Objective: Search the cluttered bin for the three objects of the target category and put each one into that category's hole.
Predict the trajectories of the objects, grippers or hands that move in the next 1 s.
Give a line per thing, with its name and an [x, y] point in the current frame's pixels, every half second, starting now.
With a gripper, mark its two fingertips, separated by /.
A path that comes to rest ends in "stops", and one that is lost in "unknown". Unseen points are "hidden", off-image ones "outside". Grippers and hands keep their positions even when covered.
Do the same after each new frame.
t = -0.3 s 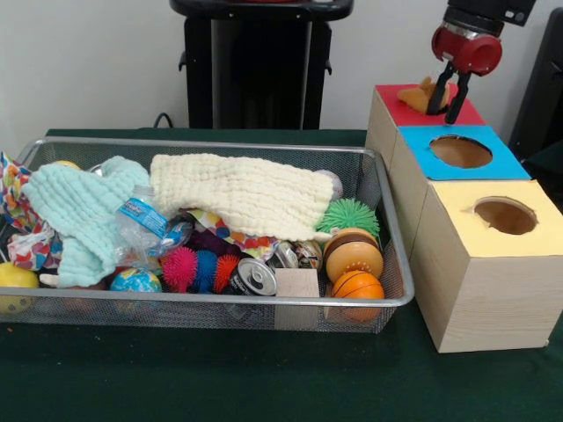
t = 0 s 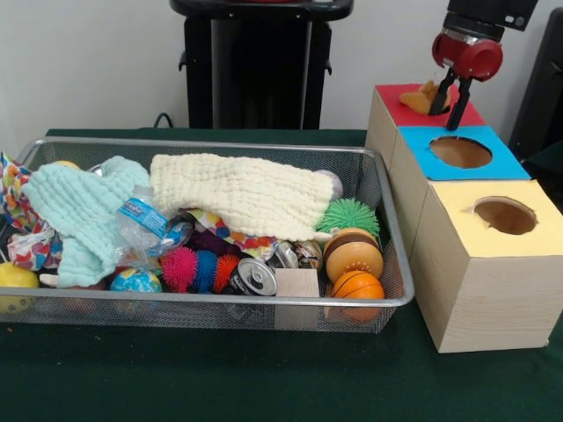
gripper: [447, 126]/[434, 118] [447, 128]/[432, 121] [464, 100]/[450, 93]

